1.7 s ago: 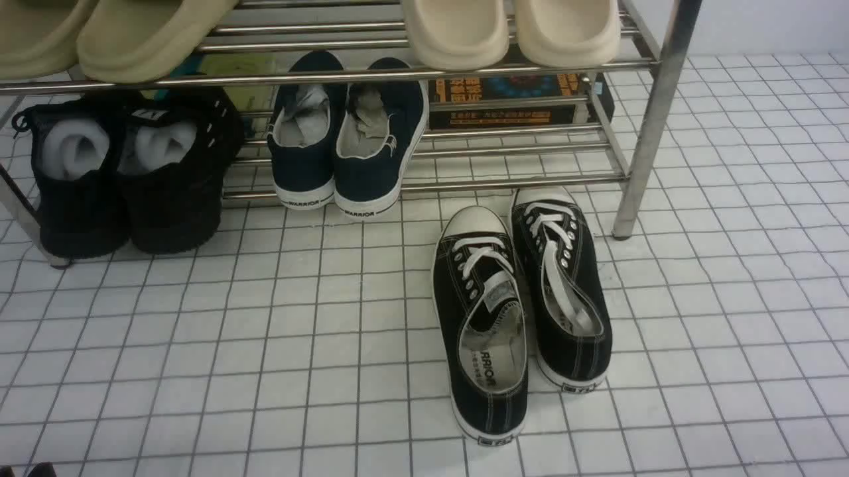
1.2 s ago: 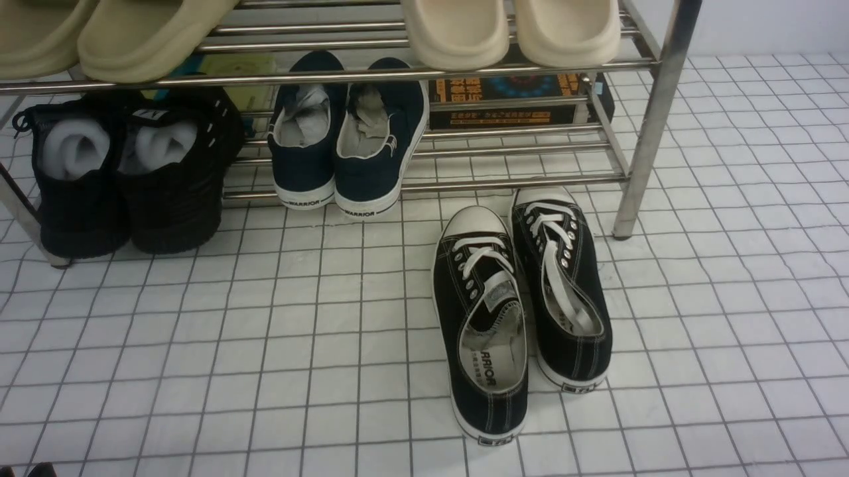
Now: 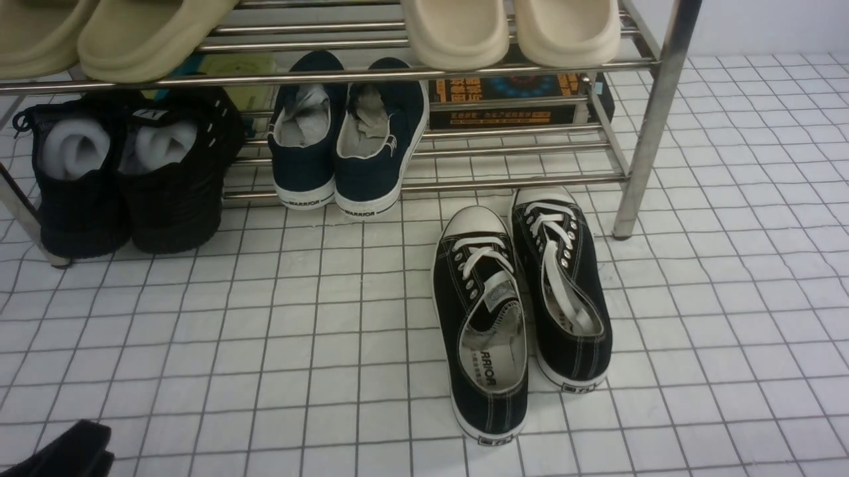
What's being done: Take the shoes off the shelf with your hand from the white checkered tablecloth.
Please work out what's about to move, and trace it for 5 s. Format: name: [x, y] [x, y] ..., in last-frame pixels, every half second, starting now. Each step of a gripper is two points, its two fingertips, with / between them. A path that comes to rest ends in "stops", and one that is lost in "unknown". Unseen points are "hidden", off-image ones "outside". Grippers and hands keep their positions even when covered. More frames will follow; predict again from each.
black sneaker with gray sock: [82, 171] [82, 171] [82, 171] [82, 171] [82, 171] [79, 175] [61, 195] [44, 215] [30, 293] [33, 318] [42, 331]
robot's left gripper: [94, 463]/[90, 440] outside [50, 244]/[51, 243] outside [1, 162]/[38, 133] [30, 189]/[64, 162] [48, 202]/[51, 200] outside outside outside outside

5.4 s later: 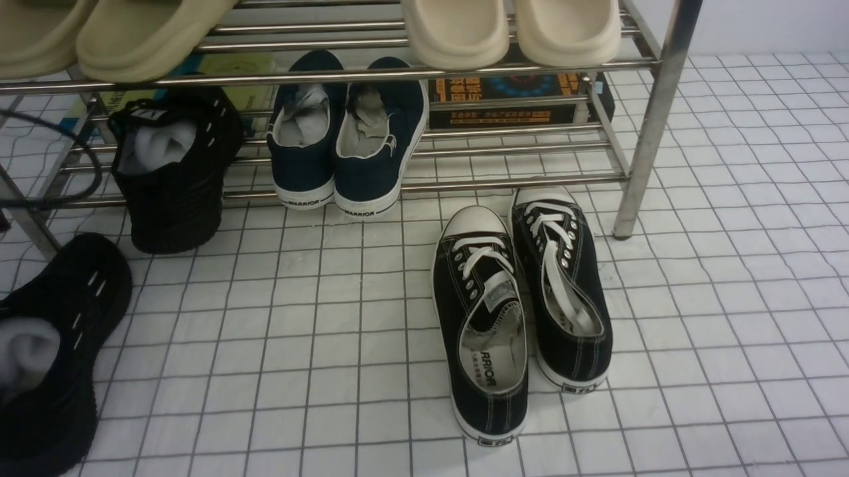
black sneaker with gray sock: [176, 167] [176, 167] [176, 167] [167, 187] [141, 305] [150, 334] [158, 349] stops
robot's left gripper: outside [65, 182]/[107, 160] [117, 193]/[149, 172] [120, 207]/[121, 206] [70, 321]/[73, 320] [85, 353]/[93, 348] [56, 365]/[88, 352] [70, 436]/[71, 436] [75, 445]/[76, 445] [16, 381]/[19, 381] [10, 472]/[16, 471]

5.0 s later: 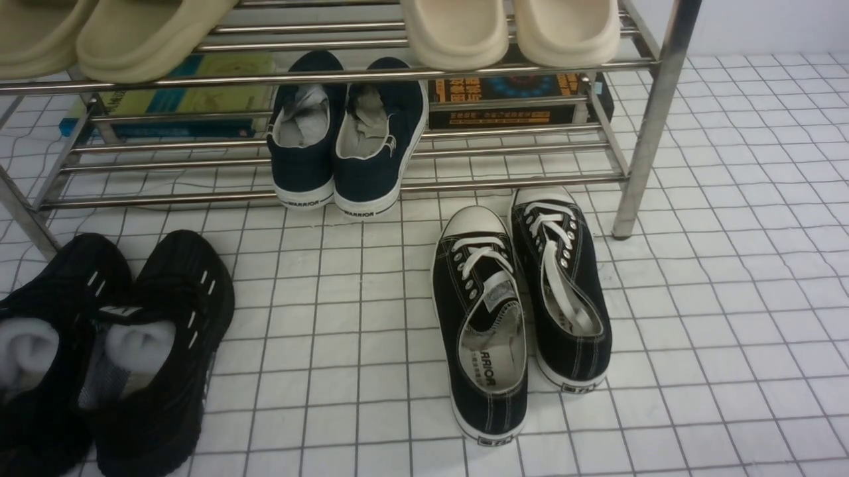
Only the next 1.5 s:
robot's left gripper: [10, 472]/[16, 471] outside outside outside

